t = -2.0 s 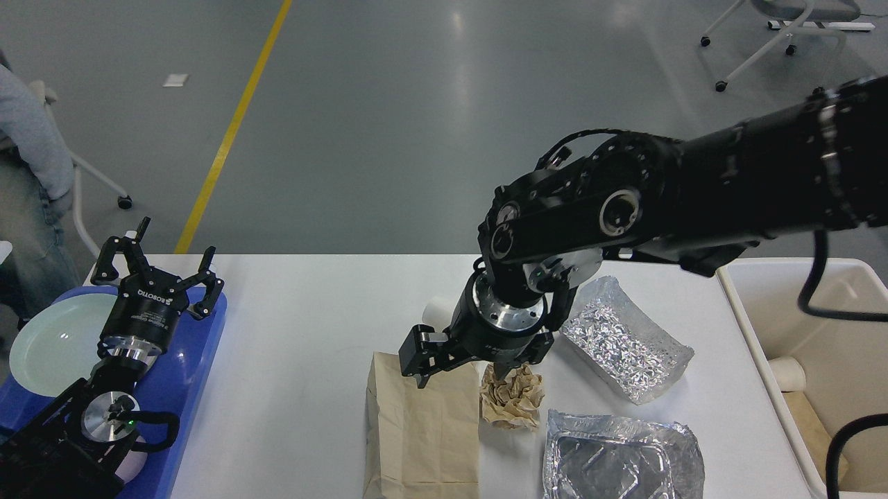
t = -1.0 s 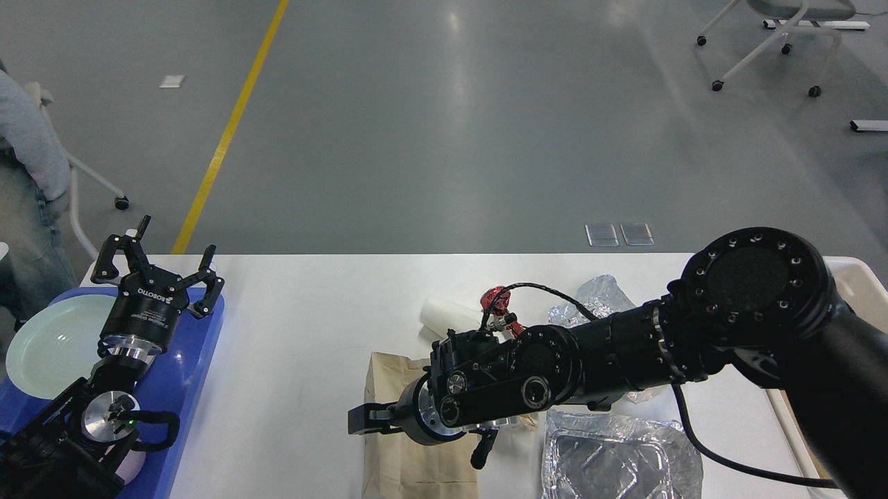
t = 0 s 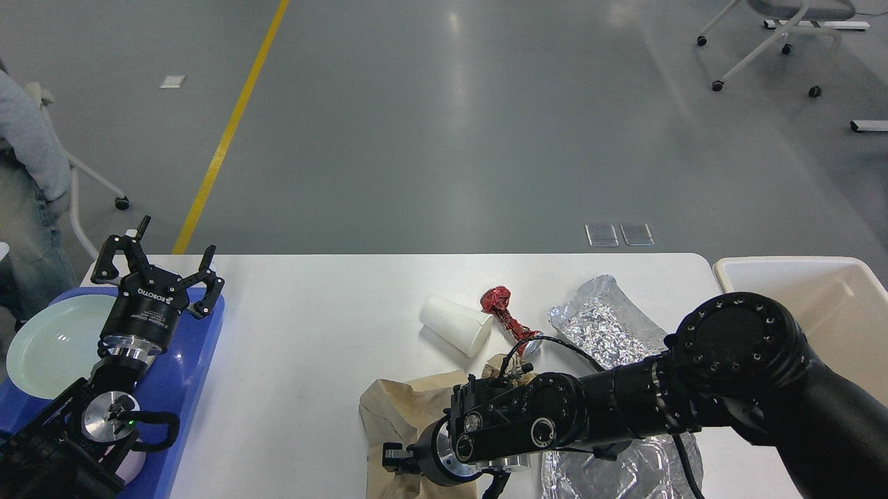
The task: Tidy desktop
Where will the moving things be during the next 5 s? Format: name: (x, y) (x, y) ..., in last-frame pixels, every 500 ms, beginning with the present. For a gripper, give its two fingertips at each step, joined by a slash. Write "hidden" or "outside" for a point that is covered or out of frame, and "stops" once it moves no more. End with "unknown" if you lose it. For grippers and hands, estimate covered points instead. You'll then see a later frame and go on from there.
brown paper bag: (425, 446) (445, 450) (480, 458) (533, 383) (705, 253) (828, 308) (860, 366) (841, 381) (819, 408) stops
crumpled brown paper ball: (512, 388) (515, 387) hidden hidden (538, 385) stops
robot's right gripper: (404, 470)/(404, 470) (428, 480)/(428, 480) (462, 481)/(462, 481) (508, 397)/(508, 397) (677, 255)/(677, 255) (881, 278)/(881, 278) (862, 357)/(862, 357) (827, 378)/(829, 379) (825, 359)/(885, 393) (779, 334)/(843, 353) (704, 288)/(777, 288)

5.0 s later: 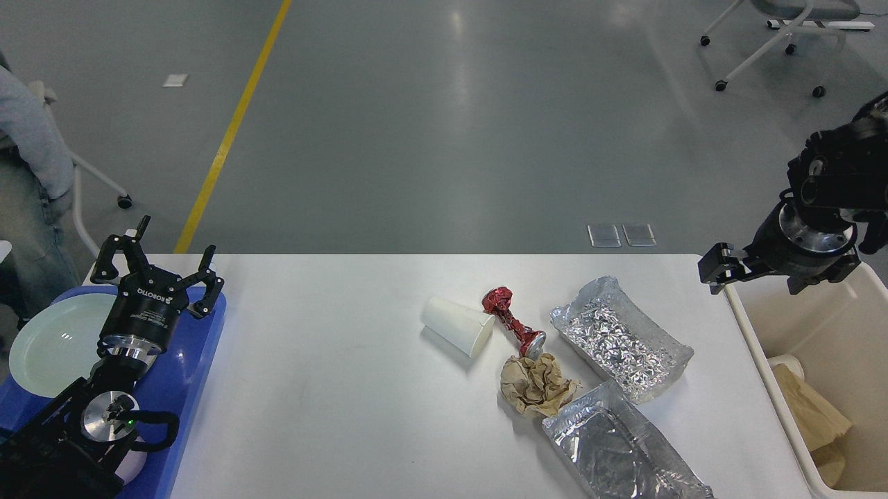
smooth foil tray: (623, 453) (623, 453) (623, 453) (623, 453) (623, 453) (623, 453) (616, 459) (613, 467) (614, 375) (683, 285) (850, 264)
robot's right gripper: (708, 290)/(780, 289) (643, 279)/(729, 269) (634, 313)/(717, 304) (634, 359)/(703, 343) (650, 445)/(695, 413) (635, 468)/(672, 448) (651, 466)/(651, 466) (659, 482)/(659, 482) (650, 394)/(650, 394) (726, 300)/(726, 300) outside

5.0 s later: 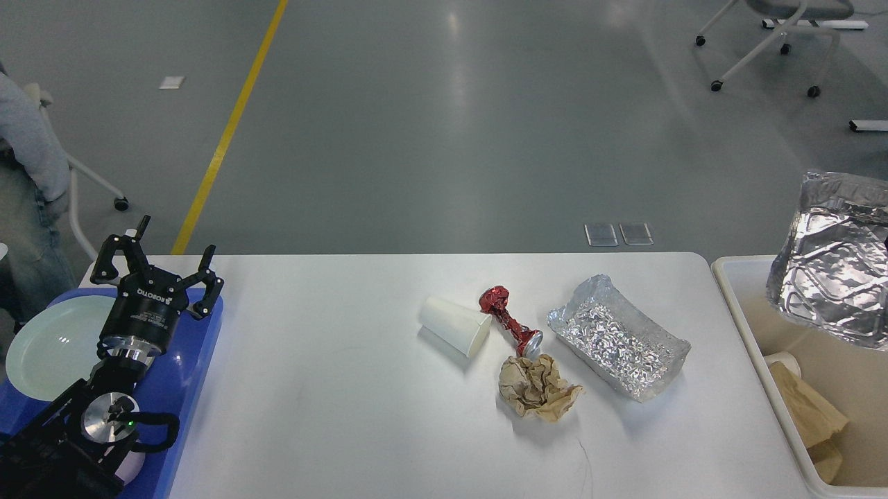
smooth foil tray: (849, 261) (857, 332) (860, 369) (832, 415) (809, 437) stops
robot's right gripper: outside outside outside (878, 395)/outside (872, 348)/outside (768, 272)/(839, 281) (656, 292)/(740, 292) (613, 240)/(710, 235) (614, 267)/(699, 270) (614, 332)/(679, 360) (639, 359)/(697, 387)

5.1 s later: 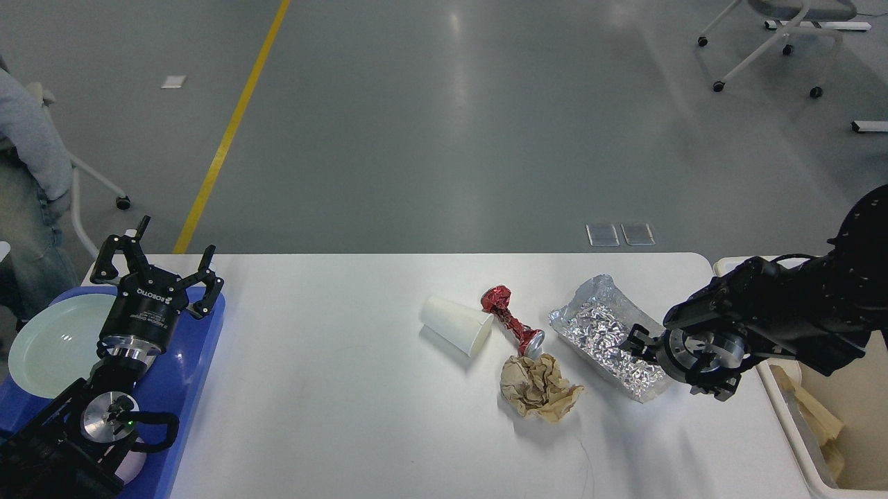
crinkled foil tray: (620, 340) (616, 340) (619, 344) (622, 348) (630, 313) (641, 272) (665, 251) (753, 241) (854, 293) (844, 349) (828, 415)
robot's right gripper: (634, 362)/(689, 390) (639, 372)/(674, 402) (656, 395)/(657, 396) (660, 398)/(660, 398) (698, 371)/(698, 371) (713, 295)/(713, 295) (734, 271)/(734, 271) (854, 277)/(854, 277) outside outside outside

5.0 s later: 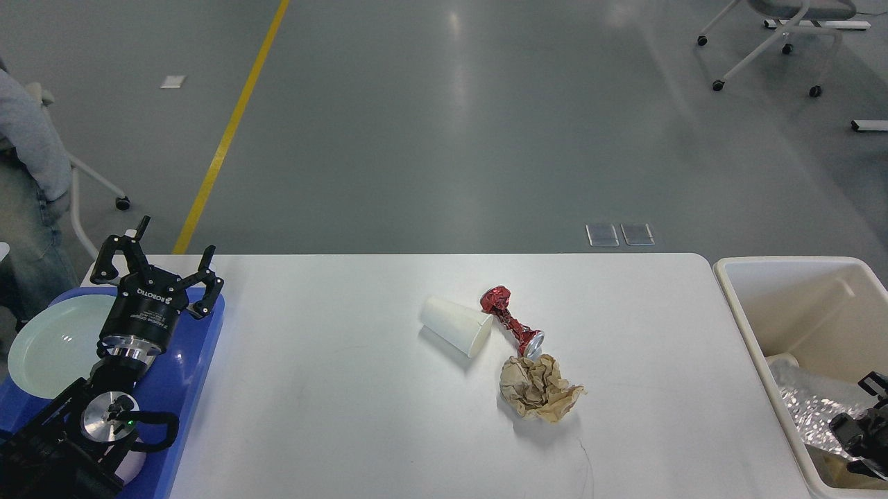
crinkled foil tray: (827, 412) (832, 446) stops
crumpled brown paper ball: (540, 388) (540, 388) (540, 388) (540, 388) (540, 388) (540, 388) (540, 388) (547, 394) (554, 401) (557, 401) (582, 387)
robot's right gripper: outside (827, 338)/outside (722, 244)/(801, 238) (621, 273)/(709, 263) (648, 267)/(743, 270) (576, 325)/(648, 334) (516, 358)/(574, 365) (504, 377)/(559, 384) (520, 391)/(541, 393) (541, 394)/(541, 394) (555, 387)/(555, 387)

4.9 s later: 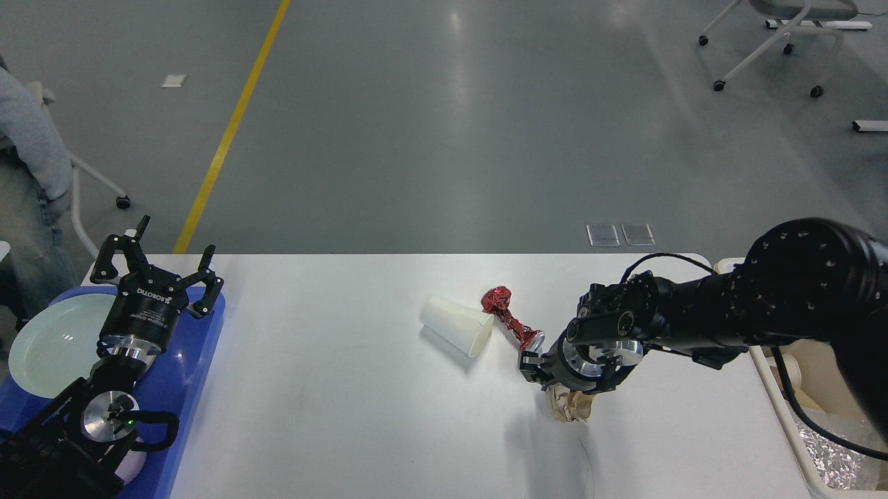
crumpled brown paper ball: (569, 395) (642, 350) (729, 329) (863, 348) (848, 403) hidden hidden hidden hidden hidden hidden
robot's right gripper: (548, 389)/(548, 389) (617, 344)/(617, 344) (704, 318)/(704, 318) (863, 339)/(863, 339) (878, 385)/(878, 385) (836, 394)/(856, 408) (837, 380)/outside (830, 346)/outside (771, 254)/(849, 265) (699, 235)/(790, 227) (674, 276)/(769, 261)

